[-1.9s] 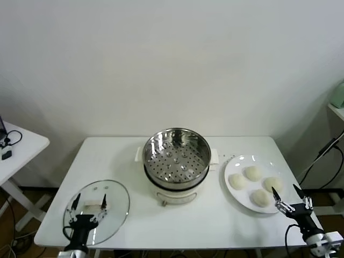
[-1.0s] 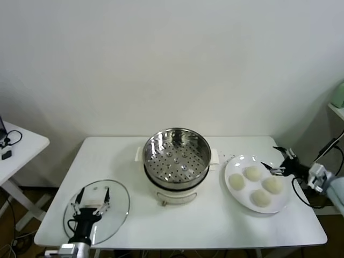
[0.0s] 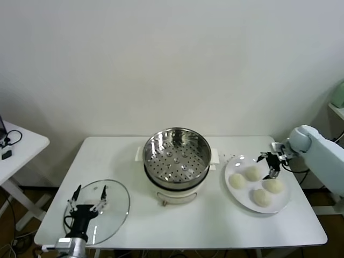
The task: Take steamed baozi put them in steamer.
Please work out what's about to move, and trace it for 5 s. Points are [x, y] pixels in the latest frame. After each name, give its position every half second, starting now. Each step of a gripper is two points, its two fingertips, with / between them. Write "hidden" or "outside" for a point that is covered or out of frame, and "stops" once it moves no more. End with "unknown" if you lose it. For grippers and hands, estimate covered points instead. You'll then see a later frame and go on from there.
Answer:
white steamed baozi: [254, 173] [254, 173] [253, 172] [253, 167] [239, 135] [204, 127] [182, 139] [180, 144] stops
robot's left gripper: [81, 185]/[105, 185] [80, 184]/[104, 184] [79, 185]/[103, 185] [77, 186]/[101, 186] [78, 186]/[102, 186] [78, 187]/[102, 187] [77, 187]/[102, 187] [74, 190]/[98, 190] [73, 191]/[97, 191] [74, 190]/[99, 190] [78, 189]/[102, 189]
robot's right gripper: [257, 163]/[263, 181] [253, 166]/[259, 183] [252, 168]/[257, 182] [250, 159]/[256, 173] [227, 128]/[240, 139] [191, 127]/[208, 132] [174, 138]/[190, 140] [171, 144]/[187, 145] [168, 146]/[187, 147] [181, 134]/[201, 136] [227, 129]/[243, 144]

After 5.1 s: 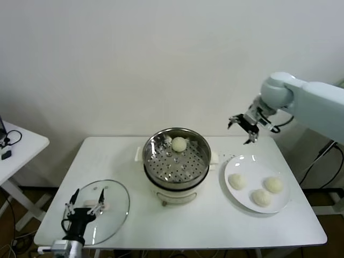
white steamed baozi: [237, 181] [237, 181] [237, 181] [237, 181] [236, 180] [238, 171] [218, 157] [192, 142] [172, 145] [163, 154] [161, 158]
robot's left gripper: [79, 189]/[103, 189] [78, 192]/[102, 192] [74, 196]/[98, 195] [72, 197]/[96, 196] [71, 197]/[95, 196] [71, 196]/[95, 195] [74, 193]/[98, 193] [76, 192]/[100, 192] [72, 192]/[97, 192] stops
robot's right gripper: [234, 134]/[248, 151] [249, 162]/[258, 180] [239, 171]/[245, 189] [234, 174]/[240, 191] [234, 175]/[239, 190] [235, 168]/[239, 182] [225, 135]/[228, 150] [192, 127]/[195, 143] [166, 143]/[169, 157] [159, 149]/[162, 163] [157, 151]/[161, 168]

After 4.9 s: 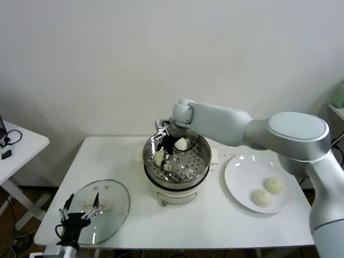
white steamed baozi: [262, 198] [262, 198] [262, 198] [262, 198] [262, 198] [262, 198] [262, 197] [258, 189] [238, 158] [213, 144] [189, 158]
robot's left gripper: [73, 194]/[98, 192] [73, 194]/[97, 193] [71, 194]/[95, 192] [68, 193]/[93, 191] [66, 197]/[91, 194] [67, 198]/[92, 196] [67, 198]/[92, 195] [68, 197]/[93, 195] [72, 196]/[97, 194] [76, 195]/[100, 193] [76, 195]/[100, 193]
robot's right gripper: [157, 152]/[161, 168] [159, 148]/[165, 165] [194, 139]/[202, 158] [244, 157]/[252, 177] [259, 184]/[267, 204] [260, 188]/[267, 208] [257, 191]/[263, 208] [256, 185]/[262, 201] [237, 146]/[250, 158] [202, 139]/[220, 144] [176, 160]/[194, 160]

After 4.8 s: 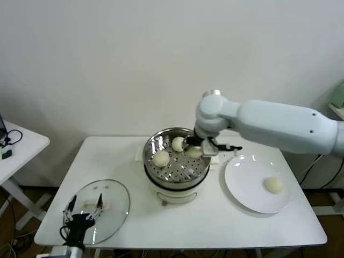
white steamed baozi: [194, 150] [181, 169] [179, 174] stops
robot's right gripper: [185, 151]/[203, 152] [169, 171]/[187, 169] [169, 177]/[187, 174] [172, 179]/[190, 176] [170, 175]/[191, 172] [179, 150]/[201, 152] [233, 133]/[247, 150] [267, 158]/[277, 176] [276, 175]/[285, 194] [273, 177]/[280, 195] [272, 179]/[277, 193]

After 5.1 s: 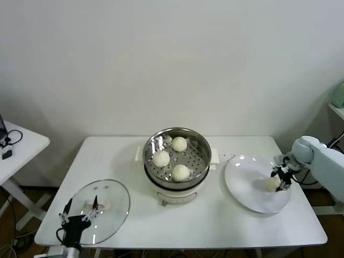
white steamed baozi: [273, 184] [255, 160] [232, 143] [205, 137] [200, 147] [196, 155] stops
robot's left gripper: [72, 198]/[96, 195] [76, 195]/[100, 192] [87, 189]/[111, 188] [92, 187]/[115, 186] [90, 187]/[114, 187] [89, 188]/[113, 187] [88, 187]/[112, 186] [88, 186]/[112, 185] [88, 182]/[112, 182] [92, 178]/[116, 179] [97, 177]/[121, 178]
robot's right gripper: [272, 179]/[277, 193] [262, 164]/[265, 177] [232, 135]/[235, 148] [202, 132]/[205, 145] [195, 144]/[198, 157] [195, 151]/[198, 164] [194, 149]/[198, 165] [194, 140]/[198, 157] [201, 130]/[203, 149] [209, 124]/[202, 143] [218, 125]/[204, 141]

